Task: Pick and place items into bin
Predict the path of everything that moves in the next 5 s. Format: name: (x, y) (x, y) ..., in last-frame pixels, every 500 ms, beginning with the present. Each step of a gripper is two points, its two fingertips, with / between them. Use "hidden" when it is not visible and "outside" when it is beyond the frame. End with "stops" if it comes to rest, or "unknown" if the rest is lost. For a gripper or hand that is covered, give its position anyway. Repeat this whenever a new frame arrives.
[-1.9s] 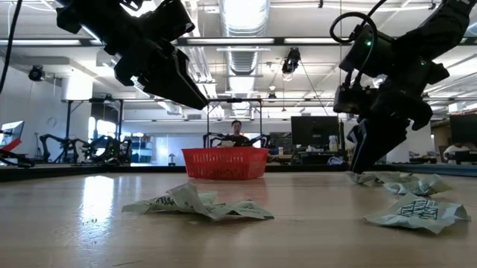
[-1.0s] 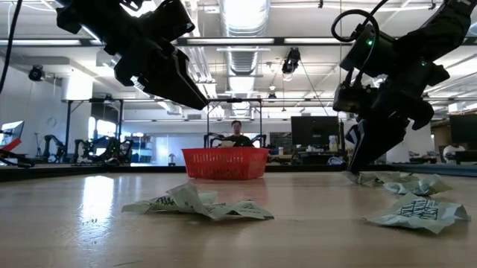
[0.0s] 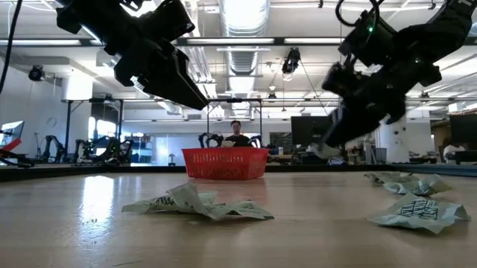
crumpled paper wrapper: (323, 150) (268, 144) (236, 141) hidden hidden hidden hidden hidden hidden hidden hidden
crumpled paper wrapper: (170, 203) (170, 203) (170, 203) (170, 203) (170, 203) (170, 203) (170, 203) (171, 202) (174, 198) (177, 195) (204, 131)
robot's left gripper: (206, 104)/(204, 107) (206, 105)/(203, 108) (197, 108)/(193, 112) (196, 110)/(191, 114) (196, 109)/(192, 112) (197, 102)/(177, 95) (198, 148)/(169, 141) (193, 194)/(163, 193) (179, 205)/(150, 206) (169, 203)/(168, 203) (214, 127)/(214, 128)
robot's right gripper: (321, 152)/(321, 152) (266, 116)/(266, 116) (240, 145)/(240, 145) (248, 150)/(249, 149) (249, 114)/(252, 111) (310, 139)/(306, 136) (321, 145)/(316, 142) stops

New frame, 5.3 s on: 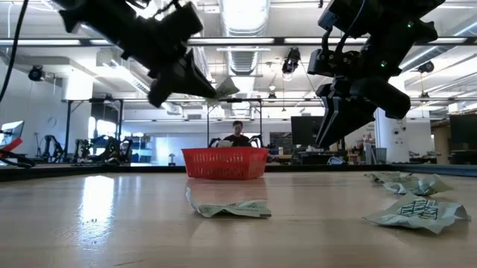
crumpled paper wrapper: (220, 92) (219, 117) (221, 125) hidden hidden hidden hidden hidden hidden hidden hidden
crumpled paper wrapper: (377, 178) (377, 178) (377, 178) (377, 178) (377, 178) (377, 178) (378, 178) (375, 176) (340, 159) (270, 112) (255, 103)
robot's left gripper: (214, 94)/(214, 94) (212, 119)/(212, 119) (213, 126)/(213, 129) (214, 114)/(216, 119) (213, 107)/(214, 112) (213, 107)/(214, 112) (214, 106)/(215, 111) (214, 106)/(215, 111) (209, 108)/(209, 113) (198, 93)/(198, 97) (197, 94)/(196, 97)
robot's right gripper: (322, 146)/(320, 144) (322, 146)/(319, 144) (322, 146)/(319, 144) (346, 158)/(343, 156) (358, 161)/(356, 159) (369, 172)/(369, 167) (375, 176)/(374, 173) (373, 175)/(373, 175) (334, 163)/(334, 163) (262, 98)/(262, 98) (252, 104)/(252, 104)

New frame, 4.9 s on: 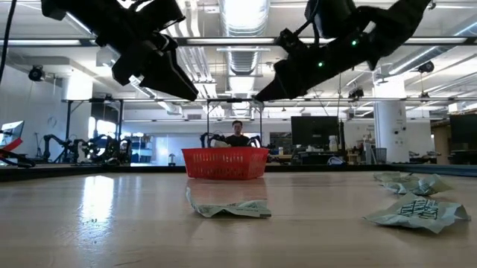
crumpled paper wrapper: (228, 208) (228, 208) (228, 208) (228, 208) (228, 208) (228, 208) (228, 208) (228, 208) (240, 206) (241, 172) (239, 124)
robot's left gripper: (196, 94)/(195, 98) (196, 94)/(195, 98) (194, 96)/(193, 100) (197, 96)/(193, 98) (226, 81)/(211, 77) (251, 158)/(229, 154) (228, 173)/(198, 171) (220, 205)/(188, 207) (225, 212)/(214, 213) (229, 188)/(229, 188) (239, 113)/(239, 113)
robot's right gripper: (257, 100)/(257, 100) (244, 132)/(244, 132) (244, 133)/(246, 131) (271, 132)/(272, 129) (317, 145)/(315, 144) (324, 150)/(322, 150) stops

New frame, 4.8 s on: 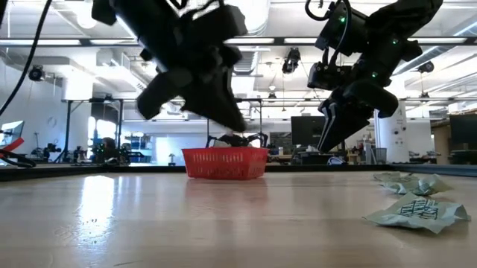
crumpled paper wrapper: (244, 126) (232, 121) (230, 133) hidden hidden hidden hidden hidden hidden hidden hidden
crumpled paper wrapper: (388, 176) (388, 176) (388, 176) (388, 176) (388, 176) (388, 176) (388, 176) (389, 175) (388, 175) (359, 155) (286, 108)
robot's left gripper: (244, 132)/(243, 132) (231, 120)/(231, 120) (222, 135)/(222, 135) (220, 136)/(220, 138) (208, 123)/(208, 127) (189, 103)/(189, 106) (179, 105)/(179, 106) (182, 103)/(183, 104) stops
robot's right gripper: (322, 151)/(321, 151) (322, 151)/(320, 151) (322, 151)/(321, 151) (322, 151)/(321, 151) (346, 163)/(344, 161) (362, 166)/(362, 164) (369, 171)/(367, 166) (380, 178)/(382, 172) (383, 179)/(383, 177) (367, 173)/(367, 173) (275, 112)/(275, 112)

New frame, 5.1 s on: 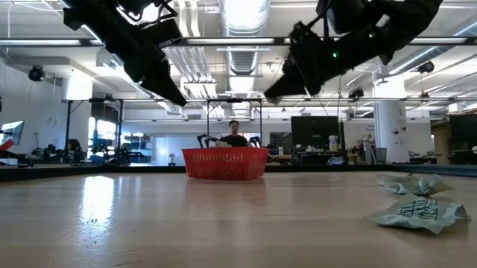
crumpled paper wrapper: (272, 99) (257, 114) (241, 129) hidden hidden hidden hidden hidden hidden hidden hidden
crumpled paper wrapper: (398, 180) (398, 180) (398, 180) (398, 180) (398, 180) (398, 180) (398, 180) (397, 180) (396, 179) (392, 178) (365, 160)
robot's right gripper: (267, 98)/(267, 98) (257, 85)/(257, 85) (239, 127)/(239, 127) (240, 132)/(243, 131) (256, 125)/(257, 124) (335, 134)/(328, 138) (383, 159)/(375, 162) (392, 177)/(384, 178) (400, 180)/(391, 182) (401, 185)/(400, 185) (367, 169)/(367, 169)

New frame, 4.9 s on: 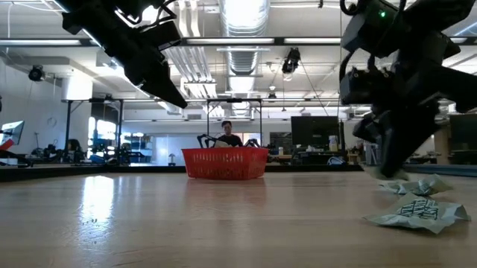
crumpled paper wrapper: (385, 173) (285, 109) (268, 103) (252, 125) hidden hidden hidden hidden hidden hidden hidden
robot's left gripper: (185, 105)/(185, 106) (185, 105)/(185, 106) (185, 104)/(185, 105) (185, 105)/(185, 106) (185, 105)/(185, 106) (185, 105)/(185, 106) (203, 85)/(194, 80) (219, 102)/(210, 98) (219, 98)/(210, 94) stops
robot's right gripper: (387, 177)/(387, 177) (286, 113)/(286, 113) (266, 103)/(266, 103) (248, 134)/(248, 134) (245, 135)/(248, 134) (249, 128)/(253, 126) (308, 134)/(306, 136) (387, 145)/(378, 153) (391, 150)/(382, 154) (407, 193)/(396, 192) (402, 193)/(398, 193)

